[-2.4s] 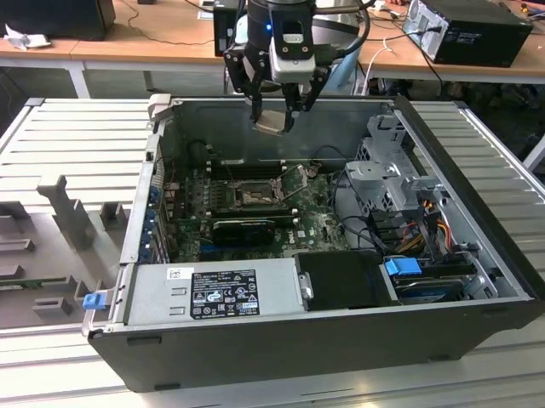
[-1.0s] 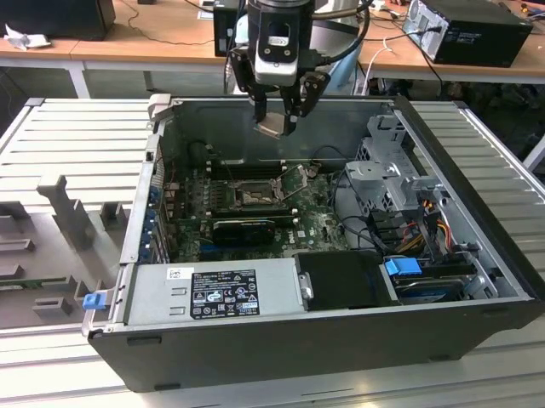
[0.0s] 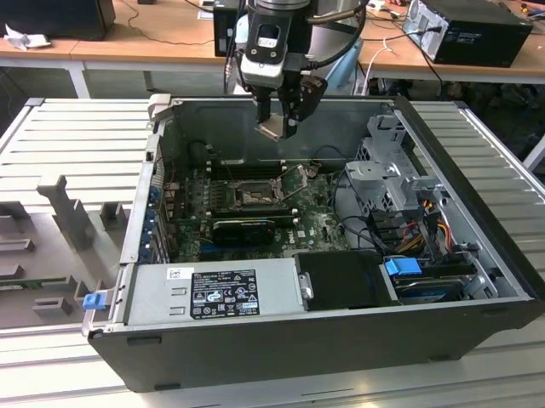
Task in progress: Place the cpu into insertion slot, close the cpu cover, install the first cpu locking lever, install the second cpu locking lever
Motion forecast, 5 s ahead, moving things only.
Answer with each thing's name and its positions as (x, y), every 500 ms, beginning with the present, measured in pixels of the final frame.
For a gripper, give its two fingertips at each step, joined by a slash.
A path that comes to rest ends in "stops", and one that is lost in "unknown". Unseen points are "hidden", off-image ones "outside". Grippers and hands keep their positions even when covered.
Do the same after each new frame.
gripper: (287, 137)/(265, 124) (287, 138)/(266, 125) (286, 140)/(267, 126) (286, 141)/(268, 126) (286, 141)/(268, 126) (286, 142)/(268, 126) (286, 142)/(269, 127) (285, 144)/(269, 129) (283, 147)/(269, 131) stops

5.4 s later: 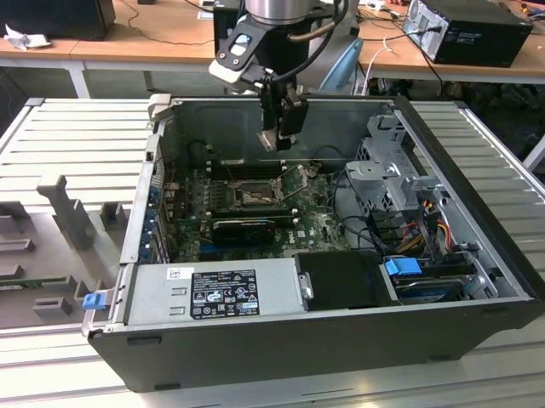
square silver CPU: (276, 139) (275, 140) (273, 142) (272, 143) (272, 145) (272, 148) (272, 151) (272, 154) (271, 157) (268, 161) (267, 166)
gripper: (282, 150)/(271, 133) (281, 151)/(272, 134) (279, 153)/(273, 135) (274, 154)/(269, 136) (273, 157)/(269, 139) (272, 159)/(269, 141) (272, 163)/(269, 145) (272, 166)/(268, 148) (272, 168)/(268, 150) (269, 172)/(266, 154) (266, 179)/(263, 161)

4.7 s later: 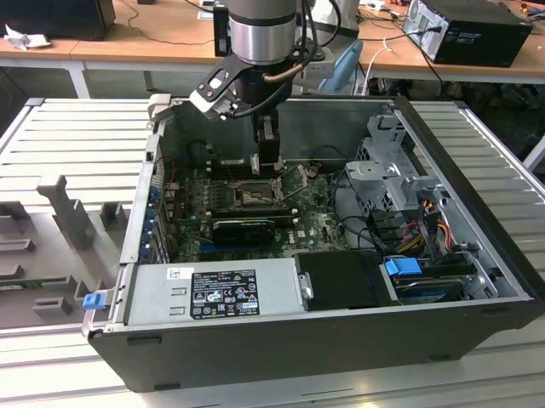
square silver CPU: (267, 163) (266, 169) (265, 174) (263, 179) (262, 185) (261, 187) (259, 187) (257, 189) stops
gripper: (267, 175)/(264, 157) (265, 182)/(263, 164) (262, 187)/(260, 169) (261, 191)/(259, 173) (260, 196)/(258, 178) (259, 200)/(257, 182) (258, 198)/(256, 180) (256, 200)/(254, 182) (254, 203)/(253, 186) stops

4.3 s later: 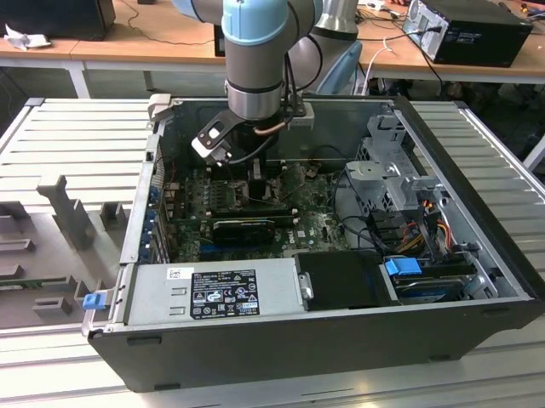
gripper: (255, 203)/(253, 186) (255, 204)/(254, 187) (255, 204)/(254, 187) (256, 204)/(254, 184) (256, 202)/(254, 182) (255, 197)/(254, 187) (255, 191)/(255, 191) (255, 190)/(255, 190) (255, 189)/(255, 189) stops

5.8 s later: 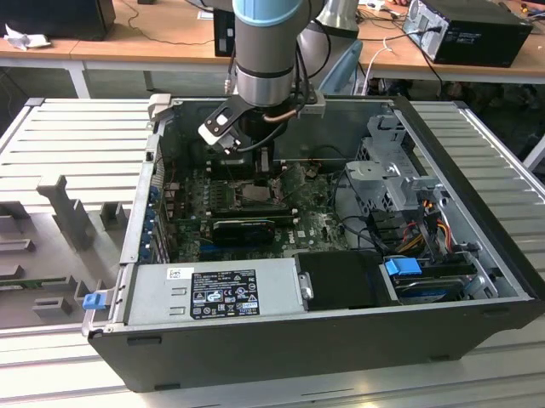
gripper: (261, 186)/(261, 186) (264, 182)/(264, 181) (265, 180)/(265, 179) (266, 179)/(266, 179) (267, 176)/(267, 176) (272, 174)/(272, 173) (276, 174)/(276, 173) (277, 174)/(277, 173) (290, 171)/(290, 171) (308, 172)/(308, 171) (314, 176)/(314, 176)

